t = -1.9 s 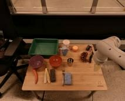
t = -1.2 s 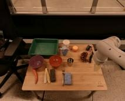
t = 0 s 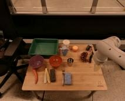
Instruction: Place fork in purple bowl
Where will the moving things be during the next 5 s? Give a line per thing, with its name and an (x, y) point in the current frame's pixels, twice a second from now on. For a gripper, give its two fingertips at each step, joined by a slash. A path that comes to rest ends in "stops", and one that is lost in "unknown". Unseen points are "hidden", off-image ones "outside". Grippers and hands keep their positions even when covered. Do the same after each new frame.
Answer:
robot's right gripper: (96, 71)/(93, 59) (96, 71)/(93, 59) (90, 71)/(87, 59) (79, 72)/(74, 61) (78, 72)/(73, 61) (72, 69)/(66, 59) (69, 69)/(63, 59) (69, 70)/(64, 61) (68, 72)/(64, 63) (67, 73)/(64, 64) (66, 73)/(63, 64)

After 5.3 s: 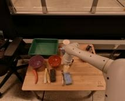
metal fork: (63, 77) (63, 77) (63, 77) (63, 77) (63, 77) (63, 77) (63, 77) (62, 77) (62, 71) (60, 63) (55, 54)
robot's right gripper: (65, 72)/(62, 63) (64, 71)/(60, 62) (65, 71)/(62, 62) (65, 71)/(63, 63) (64, 72)/(61, 64) (62, 71)/(61, 67) (62, 70)/(62, 69) (62, 70)/(62, 69) (64, 66)/(63, 64) (65, 56)/(65, 55) (63, 46)/(62, 44)

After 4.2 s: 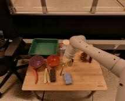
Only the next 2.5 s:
metal fork: (62, 68) (58, 59) (53, 50) (46, 45) (40, 51) (38, 57)
robot's right gripper: (65, 62)/(64, 60) (65, 53)/(64, 51) (58, 43)/(57, 41) (47, 39)/(46, 37) (41, 44)/(40, 43) (39, 51)/(38, 48)

